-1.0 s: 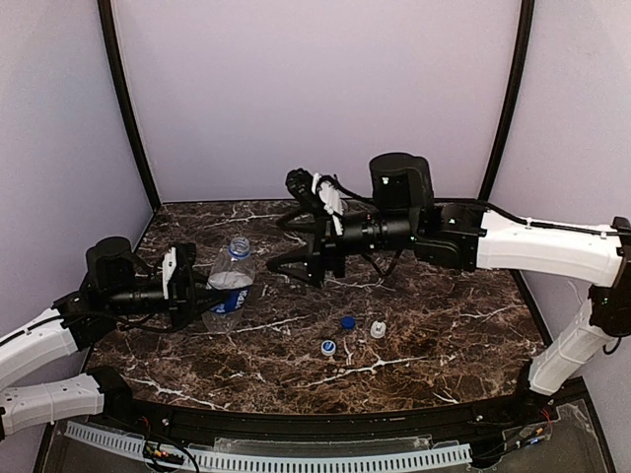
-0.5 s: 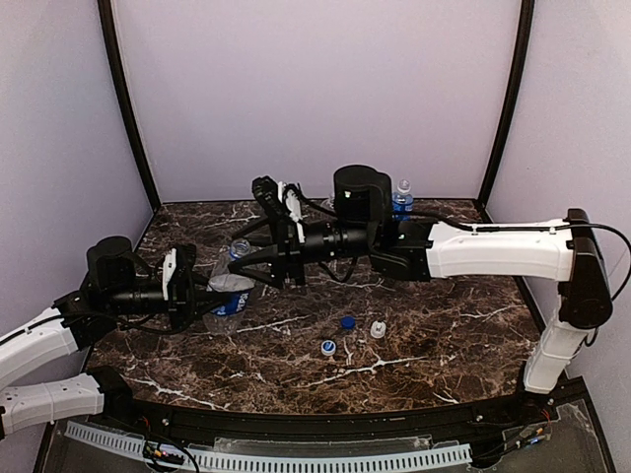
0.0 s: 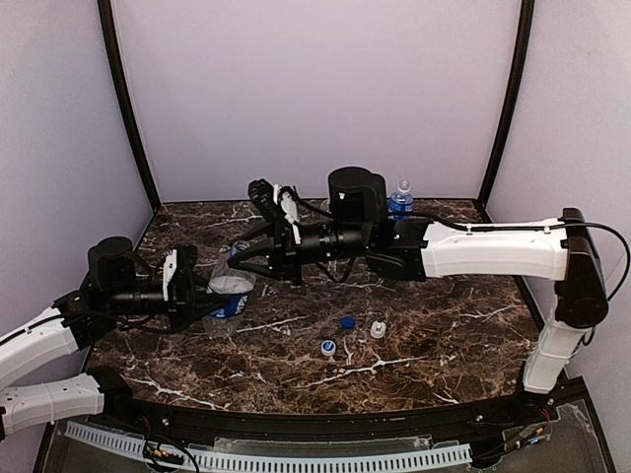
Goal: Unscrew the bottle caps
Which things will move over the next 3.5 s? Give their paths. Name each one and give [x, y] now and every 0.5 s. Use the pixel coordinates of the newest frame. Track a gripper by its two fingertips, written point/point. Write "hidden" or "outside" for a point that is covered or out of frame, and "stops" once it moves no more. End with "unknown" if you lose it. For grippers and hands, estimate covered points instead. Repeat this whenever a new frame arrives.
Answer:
Pepsi bottle: [230, 292] [289, 273] [412, 233] [462, 216] stops
robot's left gripper: [228, 292]/[229, 301] [221, 267]/[230, 312] [180, 268]/[208, 292] [152, 262]/[184, 276] [153, 262]/[184, 276] [154, 262]/[186, 276] [153, 262]/[184, 275] [140, 263]/[173, 269]
robot's right gripper: [230, 262]/[231, 252] [258, 260]/[261, 250] [429, 181]/[439, 179] [459, 185]/[468, 184] [460, 184]/[472, 183] [451, 181]/[482, 179] [470, 160]/[503, 159] [494, 248]/[527, 256]

